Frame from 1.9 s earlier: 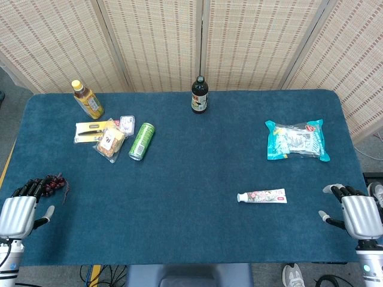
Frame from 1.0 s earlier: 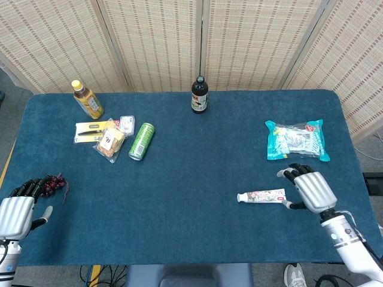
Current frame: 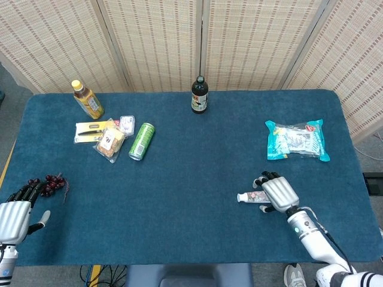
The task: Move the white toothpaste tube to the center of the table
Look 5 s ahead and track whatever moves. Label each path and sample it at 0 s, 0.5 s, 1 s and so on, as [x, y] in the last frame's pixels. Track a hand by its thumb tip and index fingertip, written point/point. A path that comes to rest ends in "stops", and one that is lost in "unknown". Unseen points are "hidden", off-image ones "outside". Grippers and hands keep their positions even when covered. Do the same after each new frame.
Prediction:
white toothpaste tube: [263, 196] [263, 196] [262, 196] [260, 196] [255, 195] [243, 193] [223, 192] [202, 192] [196, 193] stops
left robot hand: [48, 212]/[44, 182] [47, 213]/[43, 183] [45, 213]/[42, 184] [43, 215]/[40, 184] [53, 211]/[52, 178] [78, 203]/[85, 174] [106, 200]/[121, 175] [131, 204]/[148, 181] [142, 210]/[161, 189] [147, 214]/[166, 193] [148, 214]/[167, 195]
right robot hand: [261, 207]/[254, 185] [258, 207]/[253, 187] [256, 205]/[252, 189] [253, 202]/[250, 189] [248, 200]/[245, 186] [238, 198]/[232, 183] [220, 197]/[209, 182] [197, 197]/[186, 184] [192, 198]/[180, 185] [189, 199]/[178, 186] [188, 199]/[177, 186]

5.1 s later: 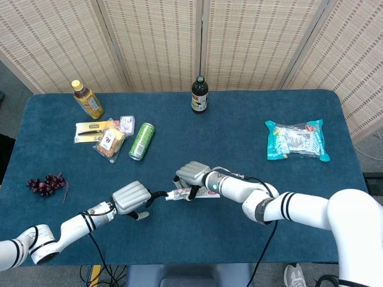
white toothpaste tube: [193, 194] [192, 193] [191, 192] [191, 191] [191, 189] [191, 185] [188, 183] [179, 182] stops
left robot hand: [148, 213]/[168, 195] [146, 214]/[166, 195] [146, 215]/[166, 197] [146, 215]/[165, 199] [146, 215]/[164, 199] [142, 213]/[160, 196] [127, 208]/[144, 189] [122, 204]/[138, 184] [109, 197]/[122, 173] [69, 190]/[72, 162] [42, 205]/[39, 176]
right robot hand: [187, 199]/[177, 186] [187, 199]/[176, 185] [187, 198]/[177, 185] [187, 196]/[176, 183] [186, 194]/[176, 181] [188, 189]/[178, 176] [188, 188]/[177, 174] [189, 185]/[172, 163] [213, 176]/[197, 143] [270, 174]/[266, 140] [310, 199]/[313, 166]

